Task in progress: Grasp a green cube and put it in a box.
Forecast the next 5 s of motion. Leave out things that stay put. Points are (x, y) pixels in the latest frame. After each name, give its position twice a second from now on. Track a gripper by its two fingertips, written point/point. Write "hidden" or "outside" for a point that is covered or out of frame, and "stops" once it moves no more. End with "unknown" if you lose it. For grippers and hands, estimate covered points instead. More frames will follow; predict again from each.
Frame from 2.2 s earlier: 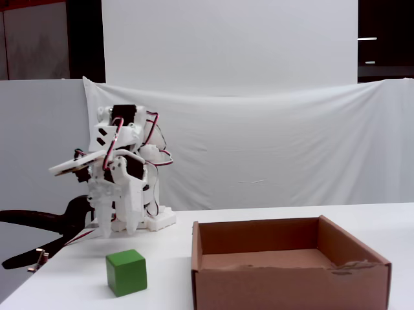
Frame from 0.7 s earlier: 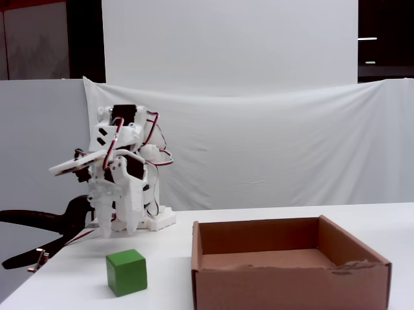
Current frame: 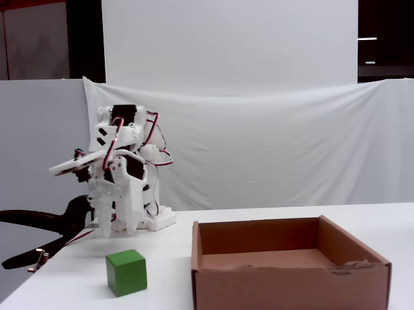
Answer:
white robot gripper: (107, 236)/(131, 233) (93, 242)/(121, 239) (84, 242)/(116, 240) (85, 244)/(123, 241) (86, 250)/(133, 245) (88, 257)/(144, 250) (95, 263)/(151, 252) (103, 268)/(158, 254) (100, 281)/(158, 267) (101, 286)/(155, 273) (105, 284)/(152, 274)

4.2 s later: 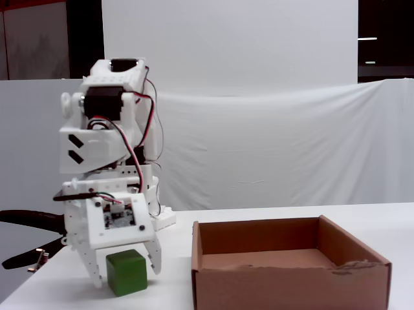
green cube: (126, 273) (127, 273) (127, 273) (126, 273) (125, 274) (140, 240) (176, 241) (211, 242) (239, 246) (240, 253) (239, 254)
white robot gripper: (99, 287)/(157, 273) (102, 285)/(154, 273) (106, 284)/(151, 274) (106, 278)/(146, 272) (105, 280)/(145, 273) (120, 246)/(159, 241) (158, 248)/(193, 240) (195, 250)/(226, 238) (226, 255)/(254, 240) (228, 264)/(255, 246) (202, 233)/(235, 222)

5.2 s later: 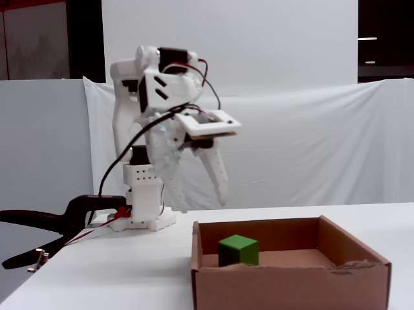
white robot gripper: (184, 212)/(223, 205) (155, 221)/(189, 216) (126, 231)/(155, 227) (109, 236)/(135, 234) stops

